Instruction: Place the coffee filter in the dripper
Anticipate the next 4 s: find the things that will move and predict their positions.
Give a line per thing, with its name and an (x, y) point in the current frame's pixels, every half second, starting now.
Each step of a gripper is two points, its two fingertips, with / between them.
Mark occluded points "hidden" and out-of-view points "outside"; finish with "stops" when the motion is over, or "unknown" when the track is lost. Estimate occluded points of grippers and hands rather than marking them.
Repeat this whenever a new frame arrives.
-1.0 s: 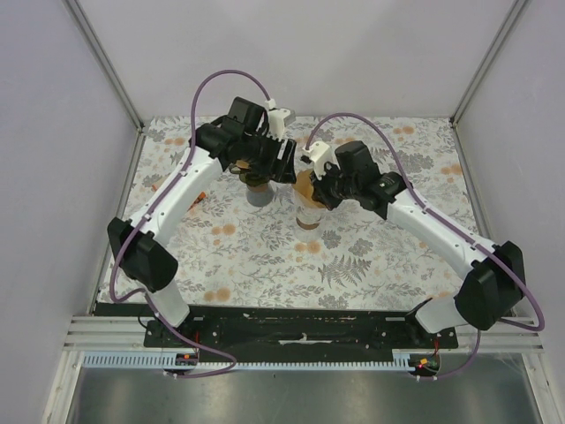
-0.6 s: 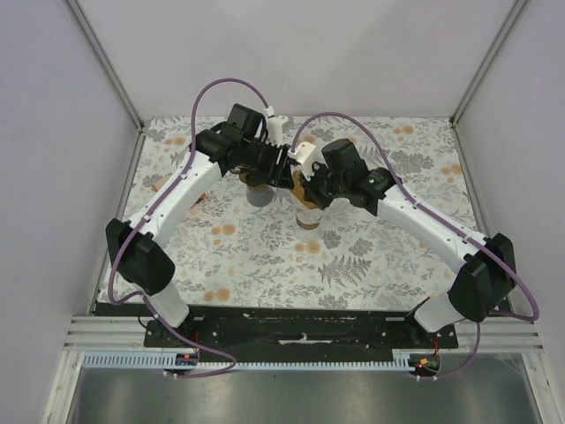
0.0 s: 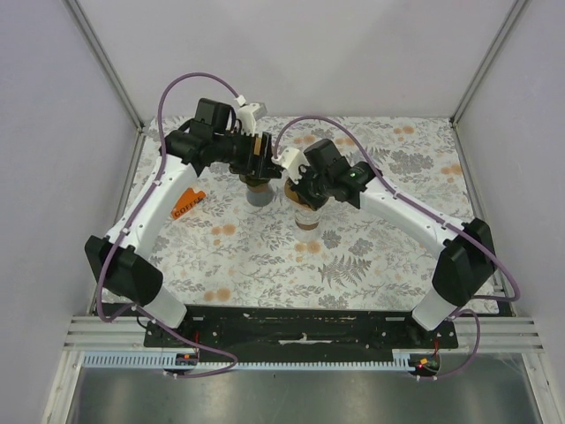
robot's left gripper: (264, 171)/(282, 176) (271, 182)/(283, 184) (273, 183)/(283, 184) (276, 185)/(285, 184) (277, 185)/(287, 184) (274, 180)/(284, 180) (237, 145)/(258, 150) (150, 163)/(178, 157) (159, 193)/(184, 187)
robot's right gripper: (300, 201)/(300, 201) (304, 203)/(304, 203) (305, 202)/(305, 202) (302, 200)/(302, 200) (301, 193)/(302, 191) (301, 182)/(308, 171) (364, 146)/(394, 135) (400, 165)/(427, 171) (405, 166)/(432, 175)

